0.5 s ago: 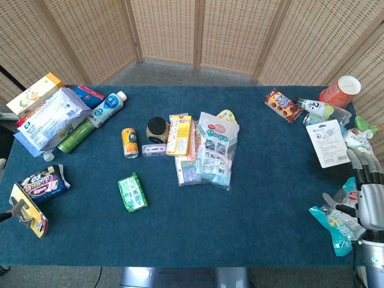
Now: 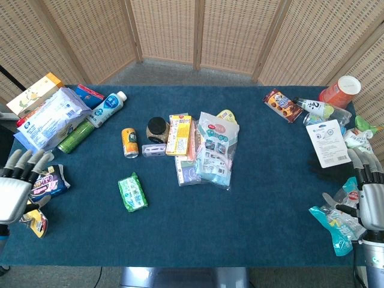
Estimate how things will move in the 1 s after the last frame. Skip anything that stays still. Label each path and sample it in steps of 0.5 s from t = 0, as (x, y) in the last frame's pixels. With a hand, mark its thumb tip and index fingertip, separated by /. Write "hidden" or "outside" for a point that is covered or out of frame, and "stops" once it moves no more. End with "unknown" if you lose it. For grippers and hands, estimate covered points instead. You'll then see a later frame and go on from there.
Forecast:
left hand: (49, 196)/(49, 154) (103, 188)/(125, 166) (137, 197)/(156, 182)
right hand: (324, 194)/(349, 150) (326, 193)/(352, 148) (332, 191)/(363, 146)

